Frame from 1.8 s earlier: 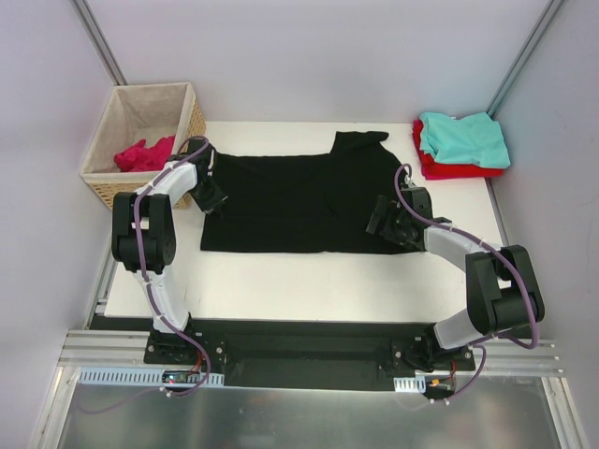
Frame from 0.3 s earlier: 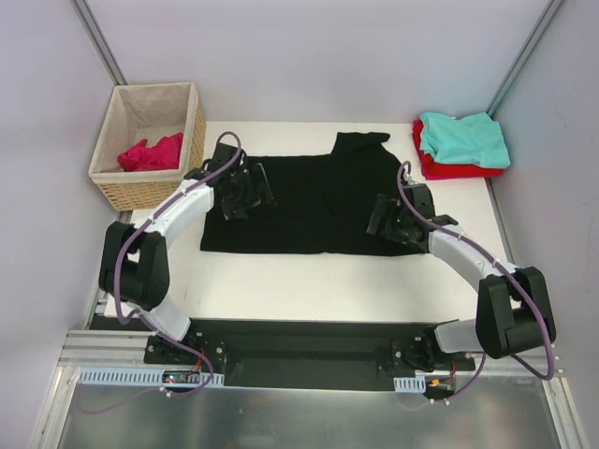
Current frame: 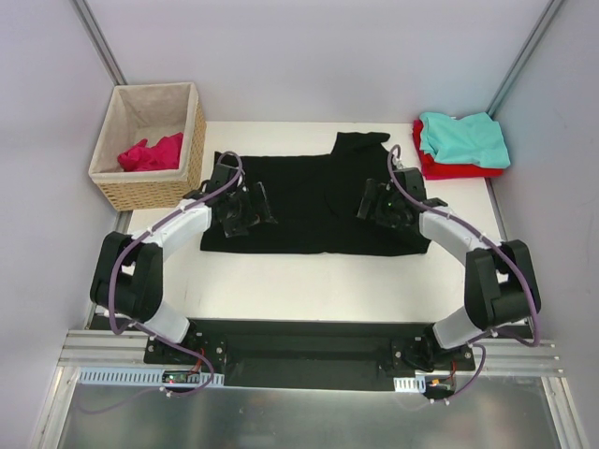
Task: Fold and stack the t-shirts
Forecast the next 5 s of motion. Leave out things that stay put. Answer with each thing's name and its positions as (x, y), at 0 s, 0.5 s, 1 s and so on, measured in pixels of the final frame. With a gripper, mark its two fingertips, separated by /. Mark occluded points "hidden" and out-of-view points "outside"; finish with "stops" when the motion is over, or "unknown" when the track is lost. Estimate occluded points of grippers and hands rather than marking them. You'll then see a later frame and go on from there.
black t-shirt: (316, 200) (316, 200) (316, 200) (317, 199) (318, 213) (326, 230) (328, 244) (327, 251) stops
robot's left gripper: (250, 231)/(276, 220) (240, 231)/(267, 220) (239, 236)/(266, 225) (237, 238)/(264, 225) (236, 251)/(261, 237) (243, 270)/(267, 254) (236, 289)/(259, 271) (219, 290)/(247, 272) (220, 226)/(251, 211) (216, 226)/(244, 211) (222, 218)/(249, 202)
robot's right gripper: (354, 213)/(379, 221) (354, 225)/(379, 233) (359, 223)/(385, 231) (359, 230)/(384, 238) (355, 248)/(380, 255) (361, 270)/(388, 278) (370, 282)/(398, 291) (376, 281)/(406, 290) (374, 217)/(406, 224) (377, 195)/(403, 206) (374, 203)/(399, 214)

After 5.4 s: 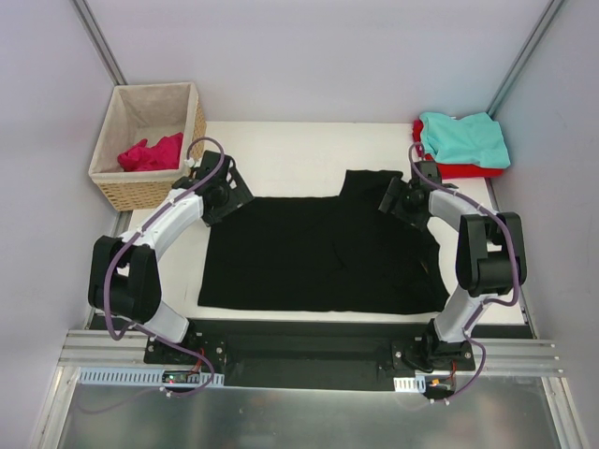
robot's left gripper: (222, 218)/(249, 202) (219, 217)/(246, 200) (221, 213)/(248, 198) (233, 199)/(258, 185) (233, 197)/(258, 183) (231, 195)/(257, 180) (229, 194)/(254, 179) (229, 194)/(254, 179) (228, 196)/(253, 180) (224, 197)/(242, 184) (226, 191)/(239, 182)
robot's right gripper: (380, 213)/(405, 226) (389, 214)/(414, 226) (391, 209)/(418, 220) (397, 164)/(425, 175) (398, 166)/(420, 180) (405, 161)/(426, 176) (402, 162)/(419, 177) (406, 170)/(411, 174) stops

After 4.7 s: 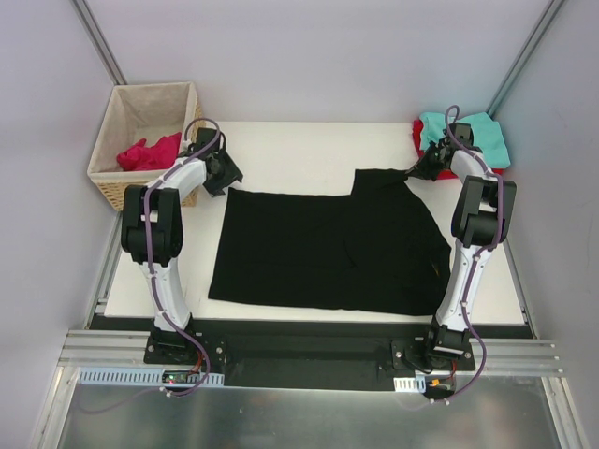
black t-shirt: (337, 249) (337, 249) (337, 249) (338, 248) (338, 247) (338, 250) (338, 255) (338, 260) (338, 264) stops
robot's left gripper: (225, 191)/(239, 181) (228, 191)/(237, 184) (232, 189)/(232, 188) (242, 179)/(242, 179) (244, 179)/(245, 178) (235, 201)/(236, 201) (230, 205)/(231, 204) (225, 214)/(225, 213) (223, 214)/(223, 214) (220, 234)/(221, 234) (221, 234)/(221, 234)
robot's right gripper: (408, 173)/(408, 173) (408, 173)/(408, 173) (408, 173)/(408, 173) (401, 178)/(401, 178) (399, 179)/(399, 179) (412, 184)/(412, 184) (438, 196)/(438, 196) (445, 218)/(445, 218) (442, 246)/(442, 246) (444, 255)/(444, 255) (447, 260)/(447, 260)

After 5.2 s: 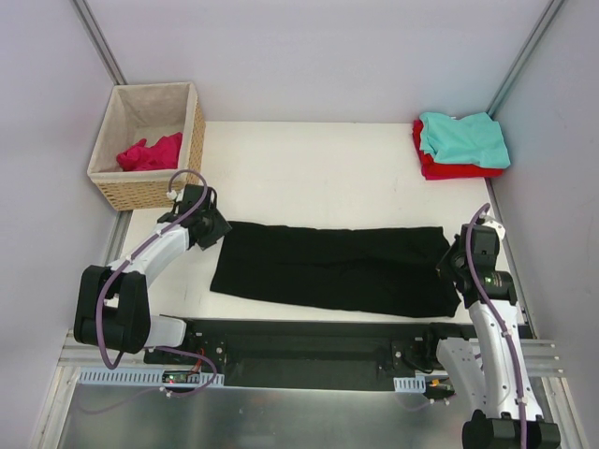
black t-shirt: (338, 268) (338, 268) (338, 268) (338, 268) (338, 268) (338, 268) (339, 268) (340, 263) (337, 246) (332, 226) (331, 221)
robot's left gripper: (215, 239)/(228, 230) (210, 247)/(231, 232) (213, 245)/(233, 230) (242, 224)/(261, 212) (244, 235)/(263, 224) (243, 251)/(261, 240) (243, 246)/(261, 236) (246, 237)/(264, 228) (243, 225)/(260, 214) (242, 202)/(258, 190) (237, 196)/(254, 184)
robot's right gripper: (446, 264)/(446, 264) (422, 260)/(451, 278) (414, 241)/(445, 257) (397, 223)/(426, 235) (395, 224)/(423, 236) (397, 230)/(425, 242) (397, 234)/(426, 246) (394, 236)/(422, 246) (389, 217)/(417, 226) (386, 194)/(413, 203) (387, 184)/(416, 192)

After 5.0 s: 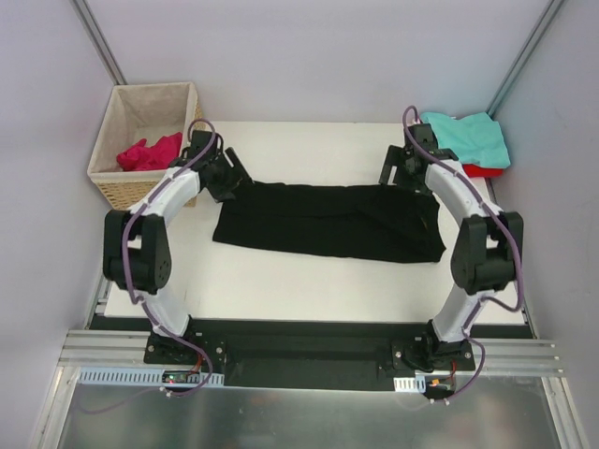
robot's left gripper: (236, 195)/(253, 182) (232, 213)/(249, 200) (233, 215)/(250, 202) (233, 214)/(251, 202) (233, 214)/(250, 202) (232, 214)/(249, 202) (232, 214)/(249, 202) (231, 216)/(249, 203) (231, 217)/(248, 205) (234, 220)/(252, 208) (249, 235)/(268, 226)
robot's right gripper: (386, 185)/(416, 192) (374, 208)/(400, 213) (369, 189)/(385, 193) (373, 190)/(390, 193) (375, 193)/(391, 197) (380, 198)/(385, 199) (383, 201)/(383, 201) (379, 199)/(379, 199) (358, 229)/(360, 229) (352, 223)/(382, 221) (379, 229)/(409, 234)

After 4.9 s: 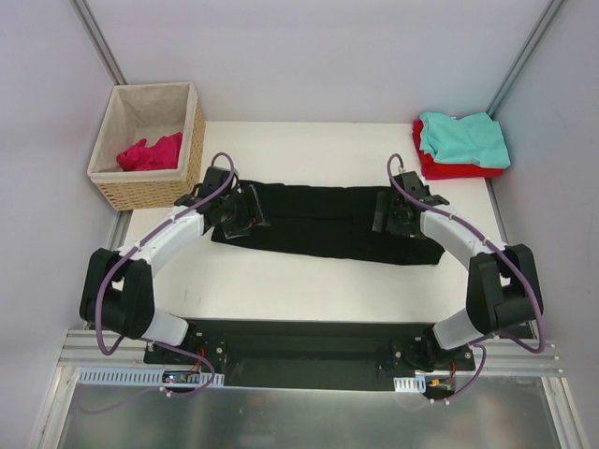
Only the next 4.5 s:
black t-shirt: (328, 222) (328, 222) (328, 222) (331, 224) (339, 230) (341, 236) stops
robot's left gripper: (250, 231)/(269, 222) (242, 240)/(262, 232) (234, 234)/(253, 225) (235, 243)/(254, 234) (259, 278)/(280, 272) (272, 294)/(293, 289) (267, 254)/(293, 250) (246, 241)/(281, 235) stops
robot's right gripper: (379, 229)/(409, 234) (379, 232)/(408, 239) (382, 223)/(411, 230) (383, 222)/(413, 229) (385, 220)/(415, 228) (385, 222)/(416, 230) (378, 194)/(406, 204) (380, 173)/(401, 187) (382, 153)/(402, 167) (381, 157)/(400, 172)

